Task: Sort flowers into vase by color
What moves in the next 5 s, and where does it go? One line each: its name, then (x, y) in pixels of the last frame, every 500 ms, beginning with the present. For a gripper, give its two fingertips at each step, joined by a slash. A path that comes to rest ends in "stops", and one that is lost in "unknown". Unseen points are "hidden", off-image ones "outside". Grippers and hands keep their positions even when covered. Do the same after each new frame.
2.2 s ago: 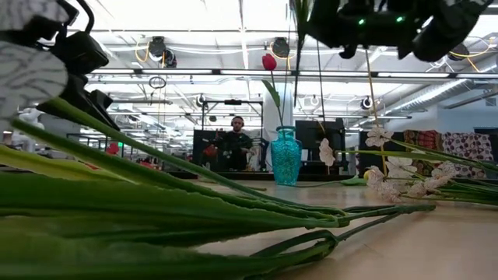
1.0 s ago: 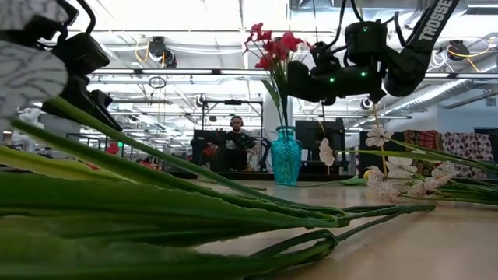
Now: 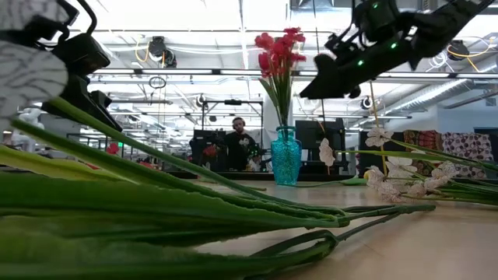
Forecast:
white flower bunch: (128, 191) (128, 191) (128, 191) (128, 191) (128, 191) (128, 191) (148, 201) (152, 156) (179, 113) (207, 71) (207, 42)
robot's left gripper: (120, 130)/(113, 128) (120, 130)/(113, 128) (120, 130)/(113, 128) (120, 130)/(113, 128) (114, 132)/(106, 129) (109, 134)/(100, 131) (102, 143)/(93, 140) (101, 144)/(93, 141) (104, 141)/(97, 138) (105, 141)/(97, 138) (128, 121)/(122, 118)
robot's right gripper: (299, 95)/(306, 97) (312, 73)/(316, 78) (318, 72)/(318, 72) (295, 65)/(295, 66) (281, 43)/(273, 53) (331, 158)/(296, 155) (299, 277)/(266, 245) (299, 189)/(299, 188) (280, 14)/(280, 14) (254, 113)/(254, 113) (215, 44)/(215, 45)

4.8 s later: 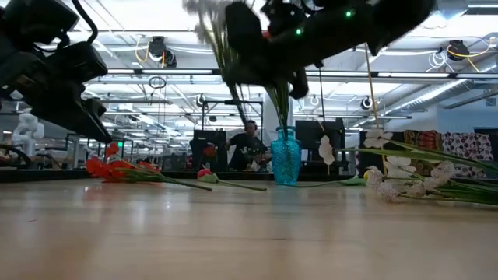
white flower bunch: (223, 45) (182, 38) (140, 31) (139, 35) (139, 35) (137, 34) (132, 30) (80, 24) (42, 20) hidden hidden
robot's left gripper: (110, 140)/(103, 137) (147, 73)/(141, 66) (145, 49)/(137, 40) (145, 49)/(136, 39) (145, 37)/(135, 27) (143, 32)/(139, 28) (141, 26)/(141, 25) (109, 8)/(108, 7) outside outside outside
robot's right gripper: (225, 78)/(225, 78) (202, 13)/(202, 13) outside (135, 3)/(135, 4) (132, 4)/(133, 4) (132, 9)/(133, 10) (141, 4)/(152, 16) (167, 13)/(180, 27) (188, 34)/(202, 43) stops

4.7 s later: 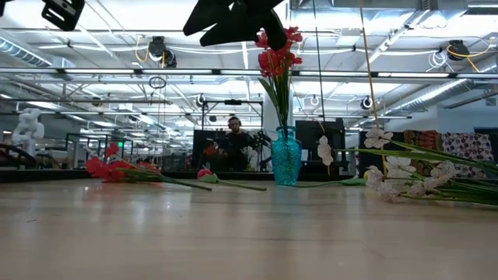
robot's left gripper: outside outside outside outside (20, 37)/(4, 29) (68, 73)/(61, 68) (66, 94)/(59, 90) (75, 100)/(69, 97) (109, 108)/(106, 106) (127, 121)/(126, 118) (128, 124)/(127, 122)
robot's right gripper: (188, 34)/(202, 43) (188, 34)/(202, 43) (188, 34)/(202, 43) (190, 37)/(203, 45) (201, 54)/(214, 60) (233, 102)/(246, 106) (208, 115)/(221, 121) (200, 126)/(212, 132) (233, 147)/(244, 149) (254, 153)/(265, 153) (310, 136)/(320, 135)

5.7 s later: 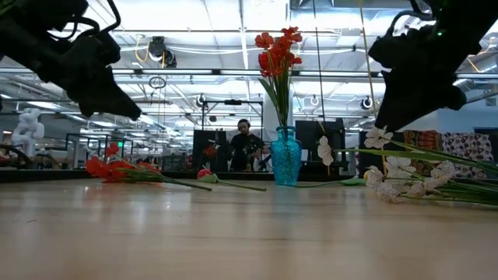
red flower bunch: (134, 171) (134, 171) (134, 171) (133, 171) (132, 171) (151, 172) (176, 126) (202, 80) (230, 56) (252, 46) (269, 58)
robot's left gripper: (139, 114)/(140, 112) (145, 113)/(153, 106) (178, 106)/(190, 98) (157, 154)/(178, 149) (144, 188)/(167, 186) (158, 186)/(159, 186) (166, 140)/(168, 140) (222, 72)/(223, 72) (235, 60)/(236, 60) (257, 63)/(258, 63) (272, 62)/(273, 61)
robot's right gripper: (377, 127)/(386, 131) (386, 136)/(392, 136) (383, 139)/(388, 141) (379, 136)/(383, 138) (377, 135)/(382, 136) stops

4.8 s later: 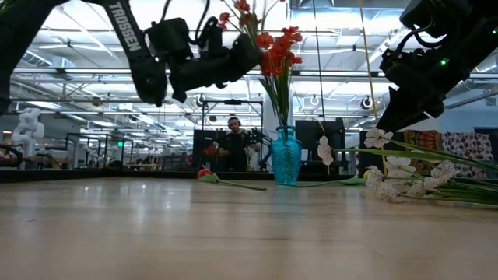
red flower bunch: (259, 53) (283, 67) (288, 76) (291, 83) stops
robot's left gripper: (264, 56)/(265, 56) (280, 73)/(281, 72) (284, 92)/(286, 92) (283, 99)/(288, 98) (283, 107)/(290, 106) (264, 111)/(271, 111) (229, 124)/(235, 126) (187, 148)/(188, 152) (165, 118)/(166, 119) (163, 114)/(163, 114) (160, 118)/(161, 117)
robot's right gripper: (376, 133)/(380, 134) (376, 133)/(380, 134) (377, 134)/(381, 135) (377, 134)/(382, 135) (379, 136)/(383, 136) (381, 137)/(386, 138) (378, 135)/(384, 137) (341, 102)/(349, 109) (333, 121)/(344, 125) (343, 148)/(356, 152) (339, 181)/(353, 184)

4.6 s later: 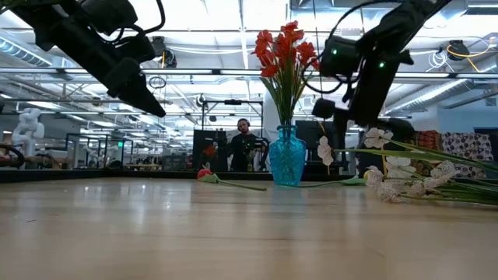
yellow tulip: (336, 182) (337, 182) (338, 182) (339, 182) (340, 182) (342, 182) (347, 168) (355, 134) (359, 93) (339, 35) (284, 27)
white flower bunch: (432, 174) (432, 174) (432, 174) (432, 174) (432, 174) (432, 174) (435, 174) (441, 175) (446, 175) stops
robot's left gripper: (163, 115)/(164, 114) (158, 122)/(159, 122) (154, 133)/(154, 133) (157, 129)/(158, 129) stops
robot's right gripper: (339, 154)/(352, 158) (341, 186)/(355, 189) (362, 184)/(371, 185) (344, 166)/(351, 168) (341, 170)/(349, 172) (336, 189)/(353, 193) (362, 194)/(372, 195) (386, 177)/(387, 177) (369, 102)/(369, 102) (332, 17)/(332, 17) outside

